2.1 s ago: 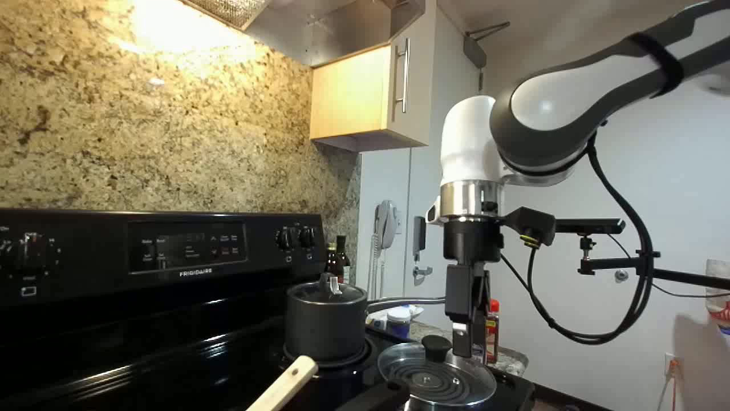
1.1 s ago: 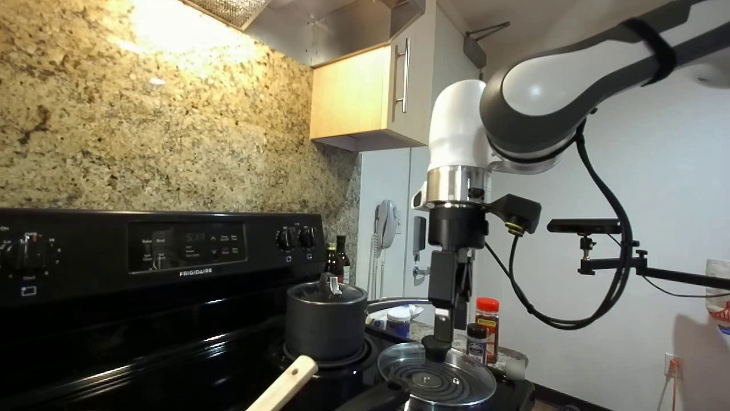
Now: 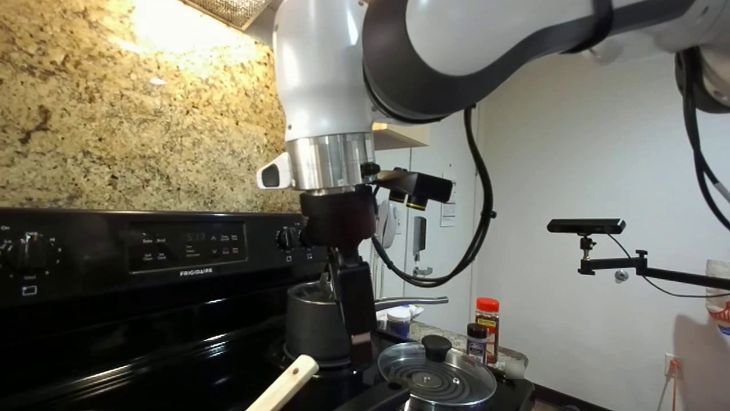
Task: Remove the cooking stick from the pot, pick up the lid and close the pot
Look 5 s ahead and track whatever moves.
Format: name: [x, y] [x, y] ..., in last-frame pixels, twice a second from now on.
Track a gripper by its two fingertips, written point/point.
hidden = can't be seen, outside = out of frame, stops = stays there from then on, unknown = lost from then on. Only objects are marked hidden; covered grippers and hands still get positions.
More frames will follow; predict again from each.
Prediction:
wooden slotted spoon: [277, 390] [277, 390] [277, 390] [276, 391] [266, 392] [245, 392] [239, 388] [235, 381] [223, 361] [194, 312] [222, 312]
gripper: [349, 316]/[361, 358] [311, 333]/[343, 376] [301, 336]/[337, 377] [280, 350]/[318, 388] [258, 371]/[281, 399] [259, 383]/[269, 396] [257, 378]/[267, 391] [282, 350]/[293, 359] [313, 307]/[322, 313] [320, 274]/[323, 276] [326, 303]/[323, 305]

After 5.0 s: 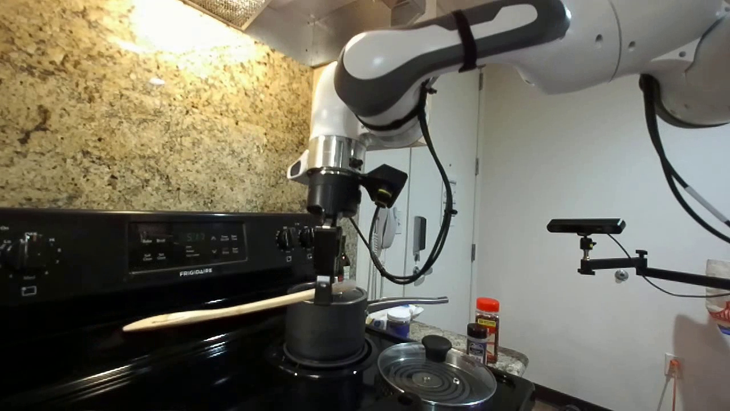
wooden slotted spoon: [222, 312] [279, 352] [272, 372] [261, 390] [251, 404] [244, 406] stops
gripper: [326, 303]/[323, 305] [363, 346]/[360, 351] [408, 384]/[405, 392] outside outside [391, 402]/outside [369, 337]/[344, 351] [382, 282]/[359, 284] [419, 268]/[398, 265] [424, 273]/[403, 271] [415, 273]/[391, 273]

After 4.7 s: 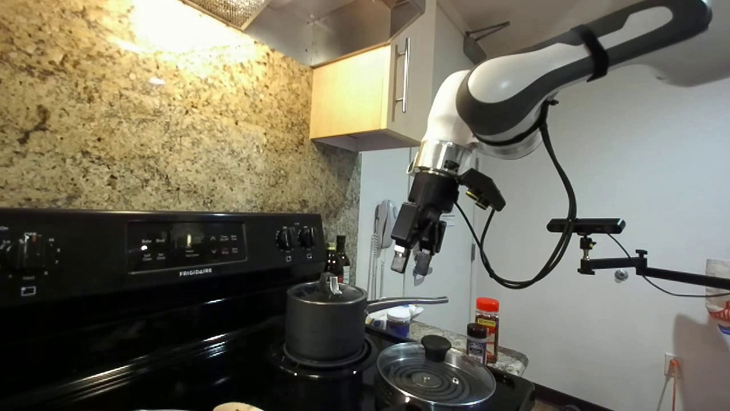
glass lid with black knob: [436, 377] [436, 377] [436, 377] [436, 377] [436, 377] [436, 377] [436, 377] [435, 377] [433, 374] [436, 354] [449, 325]
gripper: [420, 275]/[399, 273] [417, 269]/[391, 268] [446, 276]/[417, 278] [464, 302]/[436, 306] [473, 327]/[445, 336] [469, 337]/[446, 351] [456, 339]/[435, 354] [444, 348]/[427, 361] [440, 350]/[426, 360] [442, 329]/[428, 336] [457, 292]/[444, 297]

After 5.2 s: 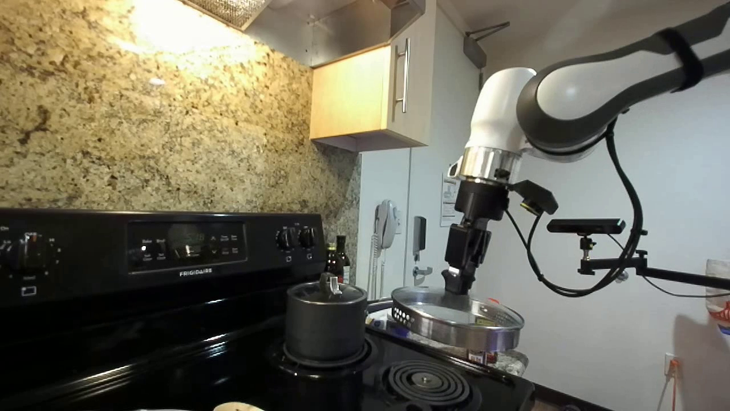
glass lid with black knob: [456, 317] [459, 316] [462, 328] [406, 298] [336, 294] [247, 343] [216, 362] [205, 364] [167, 374] [121, 386] [106, 397]
gripper: [464, 287]/[453, 291] [466, 286]/[456, 289] [470, 298]/[458, 302] [420, 258]/[411, 265] [358, 237]/[352, 250] [265, 280]/[254, 307] [253, 298]/[241, 328] [253, 300]/[241, 330] [209, 305]/[193, 343] [137, 331]/[114, 379] [115, 357]/[95, 408]

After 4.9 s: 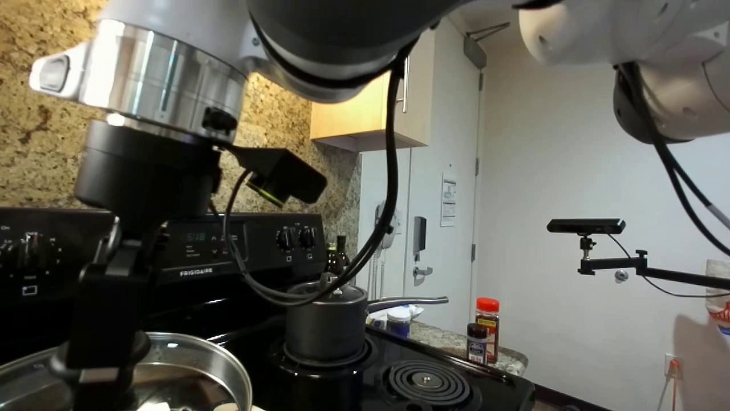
glass lid with black knob: [105, 395] [109, 401] [112, 405] [112, 403] [114, 397] [116, 401] [117, 403] [118, 405] stops
gripper: [118, 353]/[97, 404] [104, 379]/outside [104, 398]/outside [104, 392]/outside [113, 370]/outside [115, 380]/outside [103, 391]/outside [101, 403]/outside outside stops

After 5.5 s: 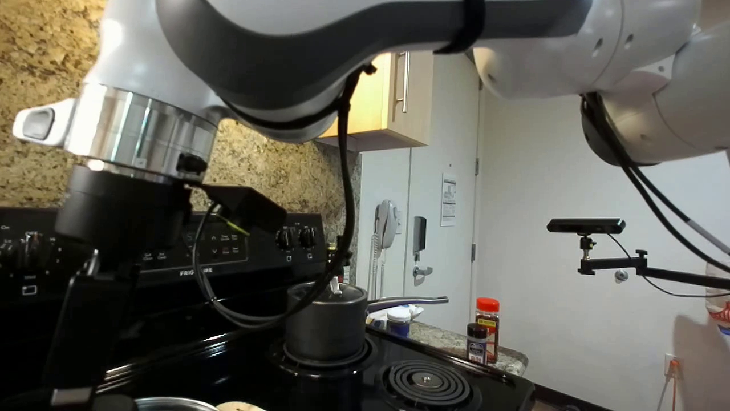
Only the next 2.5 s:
gripper: [93, 363]/outside [128, 268]/[108, 312] [207, 204]/[190, 226] [272, 221]/[255, 243] [340, 223]/[322, 242] [408, 219]/[402, 239]

